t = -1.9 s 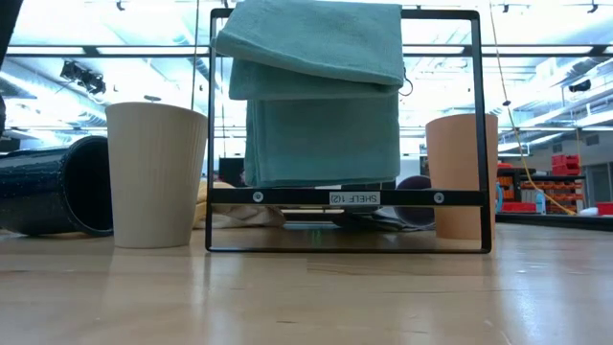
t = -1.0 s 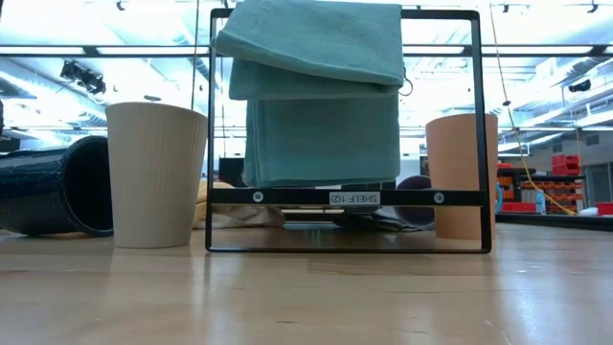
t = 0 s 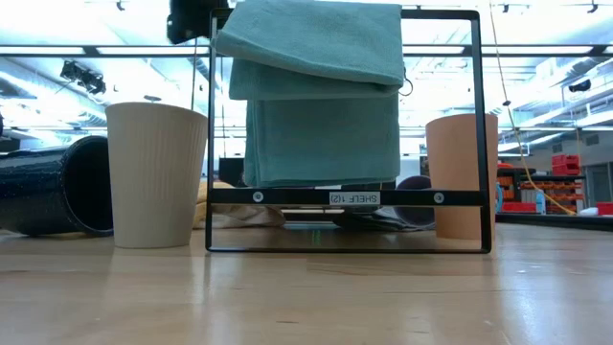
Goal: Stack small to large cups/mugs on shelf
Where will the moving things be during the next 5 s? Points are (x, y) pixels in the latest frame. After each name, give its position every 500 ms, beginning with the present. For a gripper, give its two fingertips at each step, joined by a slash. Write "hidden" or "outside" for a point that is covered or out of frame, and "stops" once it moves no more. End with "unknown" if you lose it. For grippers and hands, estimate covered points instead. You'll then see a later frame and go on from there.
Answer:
peach plastic cup: (463, 176) (463, 176) (463, 176) (463, 176) (463, 176) (463, 176) (463, 176) (463, 176) (460, 168) (448, 134) (403, 94)
robot's left gripper: (226, 48)/(230, 35) (189, 53)/(193, 36) (169, 70)/(175, 48) (166, 81)/(172, 61) (169, 83)/(175, 63) (172, 84)/(178, 65) stops
robot's right gripper: outside outside outside outside outside (448, 49)/(444, 59) (457, 93)/(452, 98) (464, 115)/(461, 119) (462, 142)/(461, 146) (456, 133)/(456, 134) (406, 59)/(406, 59)

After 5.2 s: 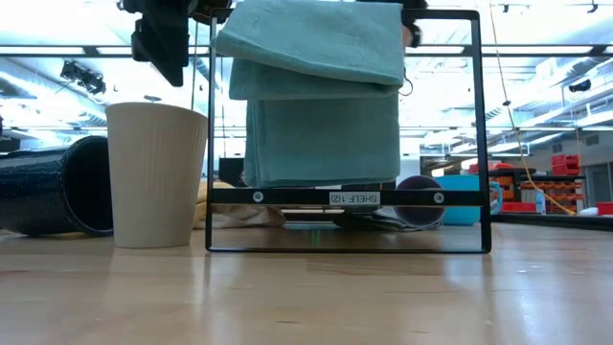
robot's left gripper: (177, 84)/(182, 66) (177, 84)/(182, 66) (177, 84)/(181, 66) (177, 84)/(181, 66) (179, 76)/(183, 58) (189, 19)/outside outside outside stops
robot's right gripper: (380, 61)/(380, 61) (345, 79)/(345, 79) (328, 86)/(328, 86) (331, 89)/(331, 89) (316, 90)/(316, 90) (313, 104)/(313, 104) (322, 107)/(322, 107) (337, 110)/(337, 110) (336, 111)/(336, 111) (331, 120)/(331, 120) (327, 120)/(327, 120)

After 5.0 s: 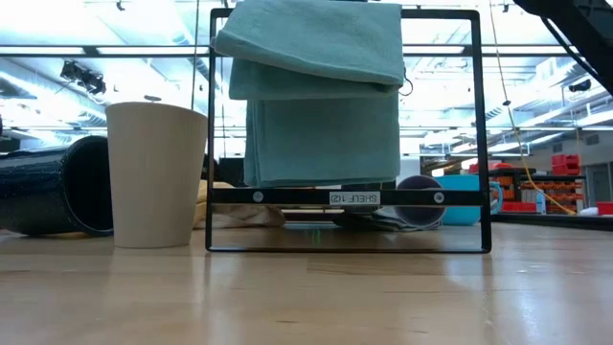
robot's right gripper: (327, 120)/(327, 120) (328, 121)/(328, 121) (329, 121)/(329, 121) (328, 120)/(329, 120) (326, 119)/(329, 120) (320, 116)/(326, 119) (315, 115)/(323, 118) (311, 113)/(324, 119) (311, 100)/(324, 107) (325, 32)/(334, 42) outside

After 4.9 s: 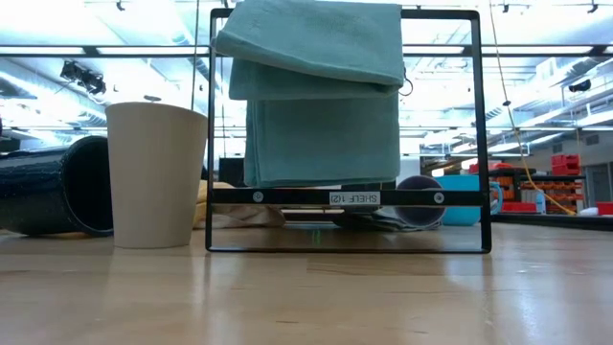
robot's left gripper: outside outside outside outside outside outside outside (187, 18)/outside (143, 55)/(158, 45) (127, 76)/(145, 69) (104, 106)/(120, 105)
robot's right gripper: outside outside outside (513, 46)/(512, 52) (505, 30)/(503, 36) (501, 44)/(501, 49) (498, 83)/(499, 85) (493, 81)/(494, 82) (493, 75)/(494, 77) stops

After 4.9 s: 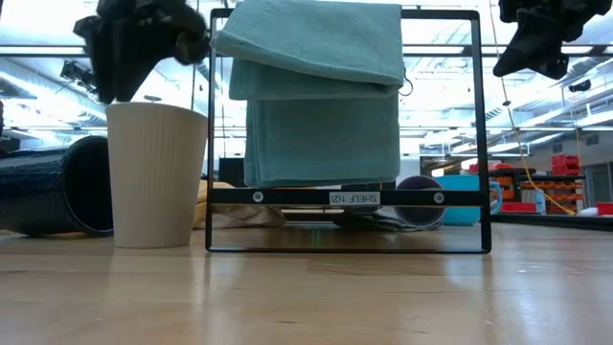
dark blue speckled mug: (57, 187) (57, 187) (57, 187) (57, 187) (57, 187) (57, 187) (57, 187) (57, 187) (57, 187) (46, 186) (17, 183)
robot's left gripper: (106, 99)/(122, 99) (118, 125)/(135, 125) (119, 132)/(134, 133) (132, 129)/(146, 128) (132, 115)/(143, 115) (120, 119)/(129, 120) (123, 119)/(135, 122) (121, 129)/(131, 134) (113, 140)/(119, 145) (100, 151)/(104, 157) (80, 169)/(81, 172)

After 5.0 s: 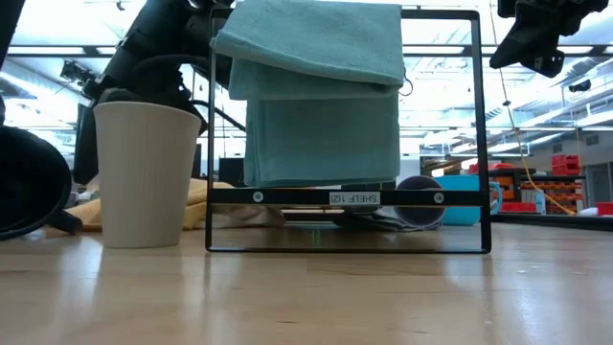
dark blue speckled mug: (17, 183) (17, 183) (17, 183) (14, 183) (0, 184) (0, 184) (13, 178) (81, 147) (159, 111) (171, 67) hidden
beige ribbed cup: (145, 174) (149, 173) (154, 173) (149, 173) (124, 172) stops
robot's left gripper: (80, 169)/(81, 172) (78, 163)/(77, 165) (80, 127)/(71, 123) (56, 120)/(35, 114) outside (4, 145)/outside (19, 142)/(17, 142) (128, 108)/(127, 108) (178, 69)/(178, 69) (177, 33)/(178, 33) outside

